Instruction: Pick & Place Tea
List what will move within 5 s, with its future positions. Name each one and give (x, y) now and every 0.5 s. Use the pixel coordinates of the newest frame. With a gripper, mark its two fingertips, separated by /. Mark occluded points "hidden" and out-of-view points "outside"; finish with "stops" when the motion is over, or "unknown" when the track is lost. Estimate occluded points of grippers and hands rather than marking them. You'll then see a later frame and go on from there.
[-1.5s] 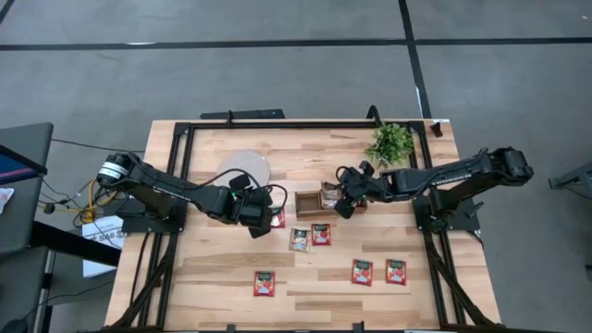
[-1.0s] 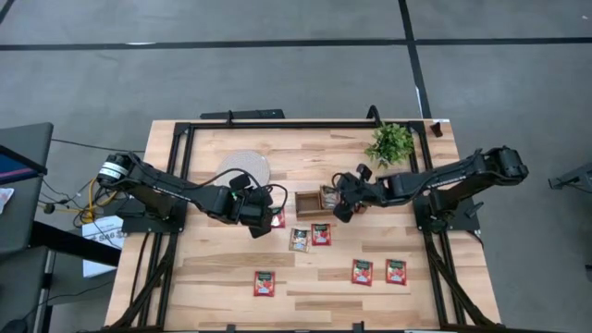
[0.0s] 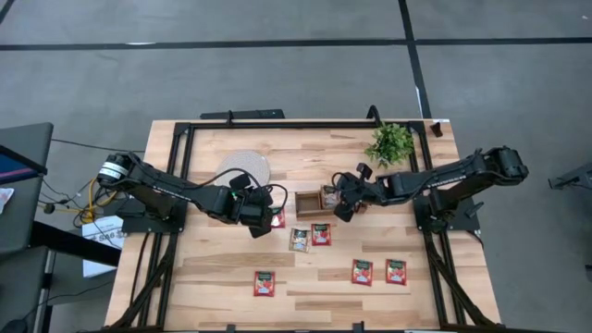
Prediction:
beige tea packet: (300, 240) (300, 240) (300, 240) (300, 240) (300, 240) (300, 240) (300, 240) (299, 239) (298, 237) (300, 234) (307, 228)
robot's left gripper: (262, 197)/(266, 206) (262, 197)/(266, 206) (265, 201)/(268, 211) (289, 220)/(290, 230) (293, 229)/(295, 237) (293, 223)/(295, 232) (295, 222)/(297, 231) (292, 224)/(294, 232) (289, 229)/(289, 230) (285, 233)/(285, 233) (292, 226)/(292, 226)
robot's right gripper: (335, 190)/(336, 187) (331, 196)/(334, 190) (332, 221)/(332, 220) (331, 238)/(331, 238) (341, 227)/(341, 227) (345, 223)/(345, 223) stops

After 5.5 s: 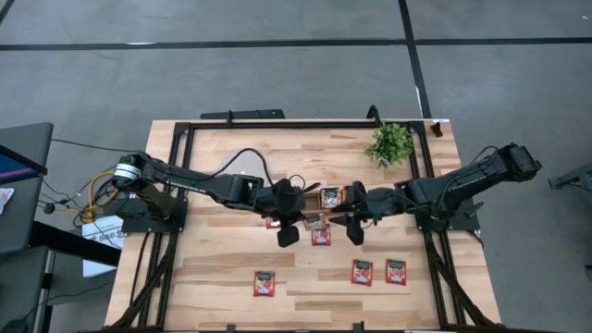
beige tea packet: (314, 222) (315, 220) (314, 213) (315, 213) (316, 213) (317, 213) (317, 214) (319, 210) (327, 200) (331, 195) (331, 198)
robot's left gripper: (306, 217)/(306, 217) (309, 211)/(309, 211) (307, 209)/(307, 209) (307, 210)/(307, 210) (309, 210)/(309, 210) (309, 210)/(309, 210) (309, 208)/(309, 208) (308, 203)/(309, 210) (276, 187)/(279, 197) (269, 189)/(272, 198) (267, 190)/(271, 199)
robot's right gripper: (329, 220)/(330, 212) (325, 215)/(326, 205) (325, 219)/(325, 209) (324, 213)/(325, 204) (322, 210)/(323, 201) (323, 206)/(323, 206) (323, 207)/(323, 207) (322, 204)/(322, 204) (334, 190)/(334, 190) stops

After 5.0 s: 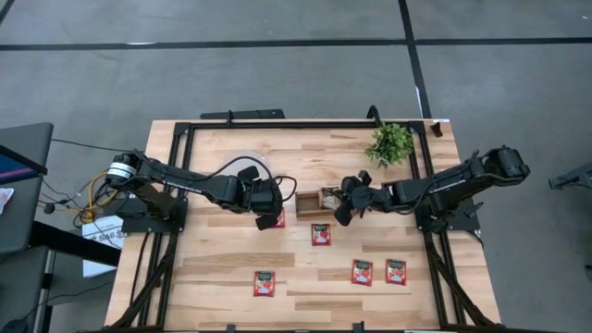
robot's right gripper: (333, 193)/(333, 193) (334, 188)/(334, 188) (333, 192)/(333, 192) (332, 193)/(333, 190) (336, 191)/(338, 184) (330, 204)/(331, 203) (333, 203)/(333, 203) (335, 204)/(335, 204) (329, 205)/(329, 205) (329, 208)/(329, 208) (328, 202)/(328, 202)

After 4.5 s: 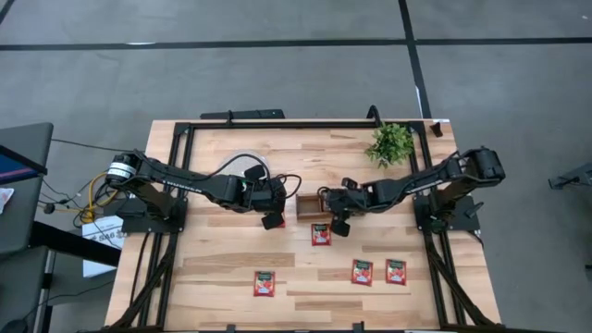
red tea packet: (396, 272) (396, 272) (396, 272) (396, 272) (396, 272) (396, 272) (396, 272) (396, 272) (396, 271) (396, 269) (385, 258)
robot's left gripper: (276, 189)/(280, 198) (278, 189)/(281, 198) (278, 187)/(281, 197) (279, 187)/(282, 197) (276, 188)/(279, 197) (260, 206)/(263, 215) (268, 216)/(270, 225) (273, 219)/(276, 228) stops
robot's right gripper: (329, 208)/(329, 208) (328, 202)/(328, 202) (329, 196)/(329, 196) (325, 197)/(325, 197) (332, 229)/(332, 229) (374, 259)/(374, 259) (399, 265)/(400, 264) (401, 267)/(402, 258) (399, 268)/(401, 259) (400, 265)/(400, 263) (399, 257)/(399, 257)

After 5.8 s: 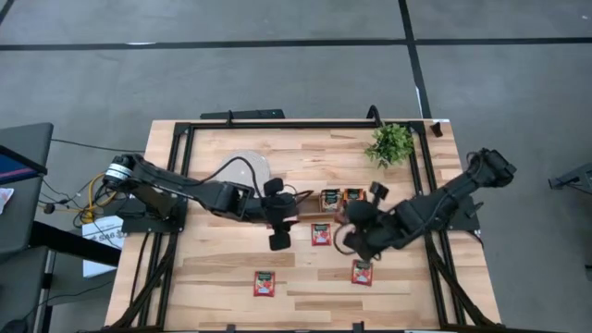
red tea packet: (343, 216) (329, 200) (323, 194) (320, 191) (319, 191) (318, 190) (314, 186) (312, 186) (313, 192) (311, 192) (308, 191)
robot's left gripper: (298, 210)/(299, 221) (311, 188)/(314, 199) (315, 179)/(318, 189) (316, 178)/(319, 188) (315, 171)/(319, 180) (315, 170)/(319, 177) (316, 175)/(316, 175) (317, 182)/(317, 182) (316, 186)/(317, 186) (309, 183)/(309, 183) (310, 185)/(310, 185)
robot's right gripper: (348, 209)/(348, 209) (333, 188)/(333, 188) (323, 184)/(323, 184) (320, 183)/(320, 183) (320, 182)/(320, 182) (319, 182)/(319, 182) (320, 184)/(320, 184) (346, 194)/(346, 194) (373, 213)/(373, 213) (376, 212)/(376, 212) (375, 207)/(375, 207)

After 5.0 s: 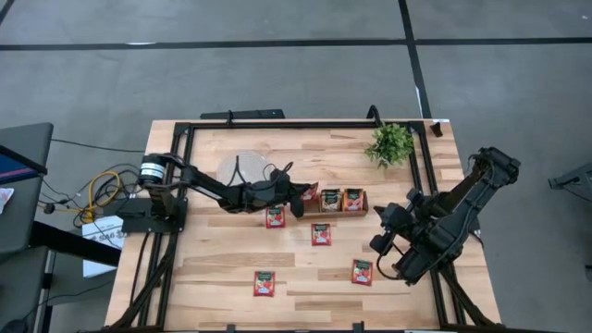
robot's left gripper: (310, 185)/(310, 185) (310, 182)/(310, 182) (311, 183)/(311, 183) (313, 186)/(313, 186) (313, 186)/(313, 186) (311, 183)/(314, 187) (301, 174)/(305, 181) (270, 199)/(273, 207) (276, 201)/(277, 209) (274, 204)/(275, 211) (274, 209)/(275, 214)

